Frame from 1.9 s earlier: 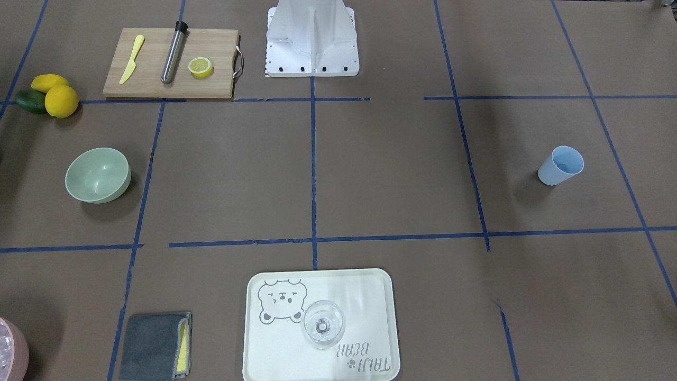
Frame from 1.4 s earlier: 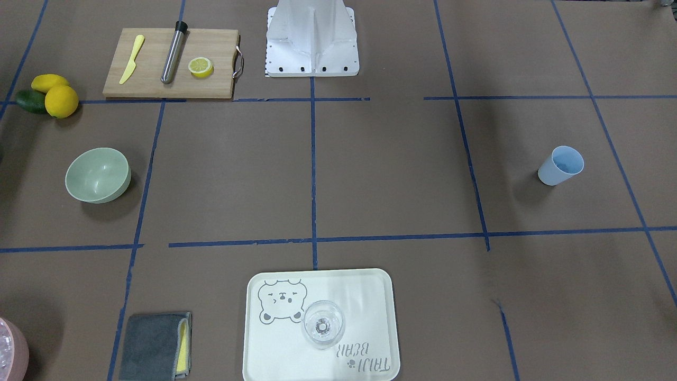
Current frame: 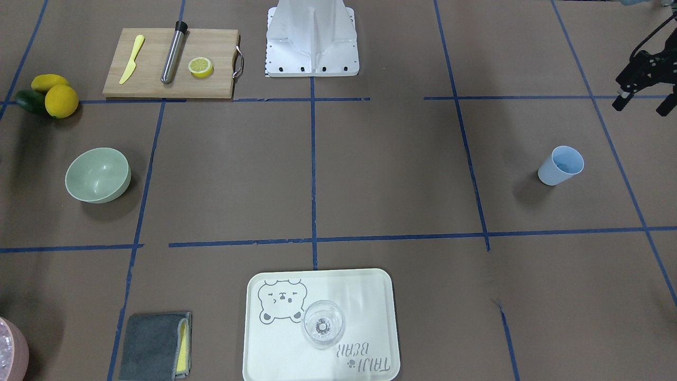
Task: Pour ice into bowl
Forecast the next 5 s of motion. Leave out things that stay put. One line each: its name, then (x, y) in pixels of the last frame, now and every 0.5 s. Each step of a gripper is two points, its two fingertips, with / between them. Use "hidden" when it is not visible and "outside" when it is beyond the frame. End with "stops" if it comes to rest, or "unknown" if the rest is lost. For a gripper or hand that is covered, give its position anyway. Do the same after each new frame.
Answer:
green bowl: (98, 176) (98, 176) (98, 176) (99, 174) (99, 172) (119, 167) (142, 161) (182, 158) (249, 159) (316, 160) (365, 162)
robot's left gripper: (661, 114)/(619, 109) (615, 113)/(577, 111) (609, 109)/(572, 108) (610, 106)/(572, 105) (610, 106)/(572, 104) (607, 107)/(569, 106) (606, 100)/(569, 99) (589, 108)/(555, 110) (578, 114)/(546, 118) (575, 126)/(543, 130) (571, 133)/(539, 137)
robot's right gripper: outside (31, 188)/outside (82, 175)/(49, 178) (96, 169)/(64, 172) (88, 170)/(76, 172) (79, 167)/(77, 167) (114, 163)/(112, 164) (202, 155)/(200, 155) (274, 141)/(272, 141) (321, 158)/(319, 158) (345, 163)/(343, 163)

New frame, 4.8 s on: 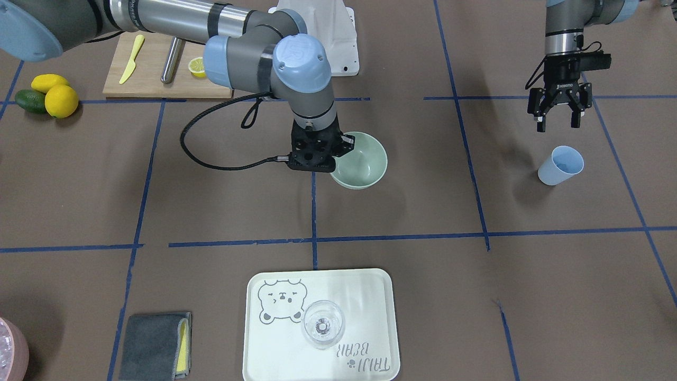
green bowl: (359, 161) (375, 165) stops
light blue cup: (561, 166) (561, 166) (561, 166) (561, 166) (561, 166) (563, 167) (564, 167) (564, 166) (562, 164) (561, 162) (528, 163)
ice cubes: hidden hidden hidden hidden hidden hidden hidden hidden hidden (560, 166) (527, 167)
robot's left gripper: (572, 131)/(540, 135) (571, 135)/(539, 139) (568, 142)/(536, 147) (565, 150)/(532, 155) (570, 153)/(537, 159) (572, 162)/(539, 168) (581, 166)/(548, 174) (580, 171)/(548, 179) (575, 178)/(549, 183) (574, 175)/(544, 177) (536, 176)/(504, 174)
robot's right gripper: (341, 161)/(339, 161) (349, 163)/(346, 163) (366, 160)/(344, 159) (380, 154)/(344, 152) (373, 154)/(336, 151) (340, 166)/(302, 165) (310, 170)/(271, 170) (297, 170)/(258, 171) (292, 170)/(252, 170) (283, 164)/(244, 165) (268, 155)/(229, 156)

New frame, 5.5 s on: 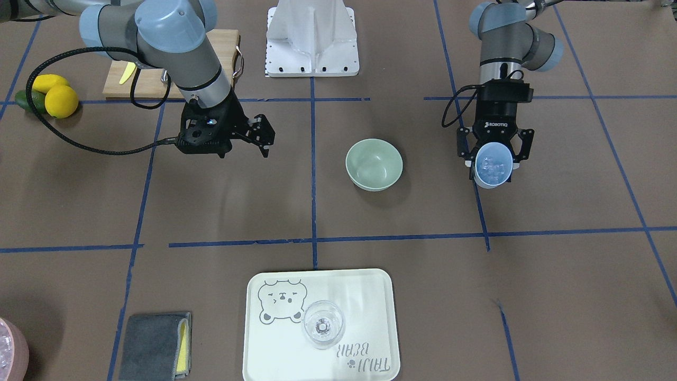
light blue cup: (493, 165) (460, 159) (428, 146) (421, 140) (423, 143) (425, 146) (425, 145) (424, 143) (423, 136) (420, 132) (416, 129)
ice cubes: (492, 167) (460, 162) (428, 151) hidden hidden hidden hidden (372, 169) stops
robot's left gripper: (505, 182)/(473, 180) (473, 171)/(443, 172) (442, 155)/(416, 160) (434, 149)/(416, 156) (433, 152)/(422, 160) (429, 152)/(426, 160) (424, 148)/(426, 157) (425, 147)/(431, 156) (425, 144)/(429, 154) (422, 137)/(423, 146) (421, 139)/(414, 143)

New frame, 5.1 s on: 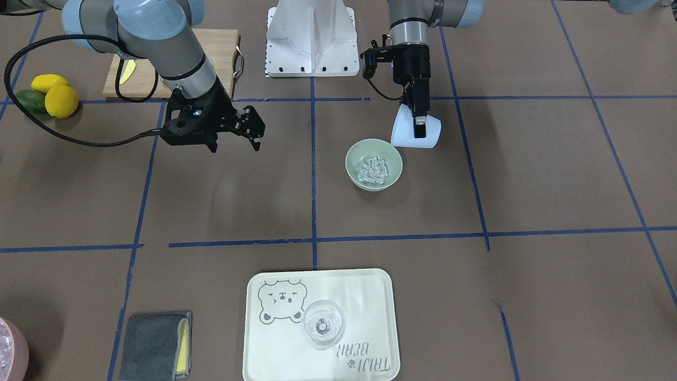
light blue cup: (416, 128) (437, 129) (476, 129) (518, 128) (534, 133) (547, 140) (555, 149) (563, 159) (562, 162) stops
robot's left gripper: (424, 140)/(414, 144) (449, 143)/(426, 144) (506, 138)/(477, 138) (530, 144)/(501, 139) (548, 149)/(519, 146) (566, 157)/(540, 156) (567, 163)/(544, 162) (571, 172)/(548, 173) (574, 173)/(551, 174) (574, 173)/(550, 174) (573, 169)/(542, 171)
robot's right gripper: (257, 148)/(218, 150) (259, 147)/(220, 150) (261, 146)/(222, 148) (263, 145)/(224, 147) (266, 143)/(228, 145) stops

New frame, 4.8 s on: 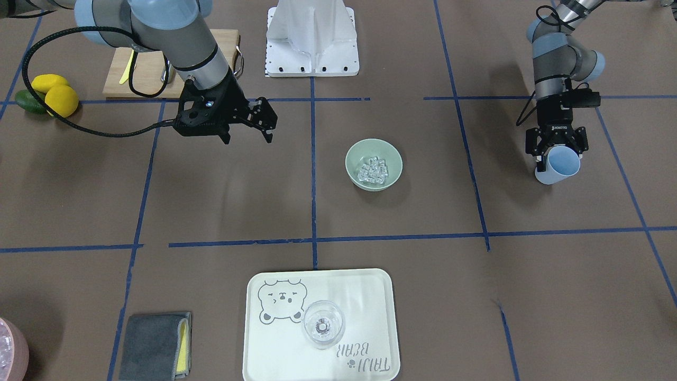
green bowl: (374, 165) (374, 165) (374, 165) (374, 165) (374, 165) (374, 165) (374, 165) (374, 165) (374, 165) (334, 162) (273, 159)
ice cubes: (372, 170) (372, 170) (372, 170) (372, 170) (372, 170) (372, 170) (372, 170) (372, 170) (372, 170) (334, 168) (278, 165)
robot's left gripper: (575, 170)/(543, 171) (575, 166)/(543, 168) (575, 152)/(543, 151) (575, 135)/(542, 132) (586, 127)/(551, 121) (603, 136)/(563, 131) (613, 147)/(569, 143) (642, 150)/(595, 144) (645, 160)/(598, 154) (668, 168)/(619, 161) outside/(657, 151)
robot's right gripper: (269, 140)/(230, 142) (269, 140)/(230, 142) (269, 139)/(231, 141) (281, 136)/(243, 137) (308, 141)/(270, 142) (336, 151)/(298, 151) (358, 165)/(321, 165) (359, 166)/(326, 166) (347, 167)/(342, 166) (344, 158)/(343, 158) (246, 165)/(245, 165)

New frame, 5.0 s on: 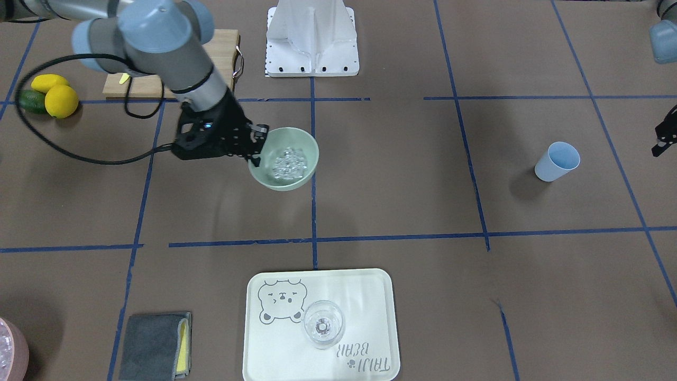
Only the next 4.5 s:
green bowl: (284, 159) (171, 163) (84, 164) (72, 167) (66, 171) stops
ice cubes: (288, 165) (179, 168) (95, 169) (83, 171) (78, 174) stops
robot's left gripper: outside/(655, 152) outside/(665, 139) outside/(668, 139) outside/(668, 139) outside/(668, 139) outside/(668, 140) outside/(673, 141) outside/(676, 141) outside outside
robot's right gripper: (258, 164)/(256, 164) (125, 176)/(123, 177) (58, 170)/(56, 170) (42, 174)/(40, 175) (41, 175)/(39, 175) (48, 174)/(25, 176) (13, 172)/outside outside outside outside

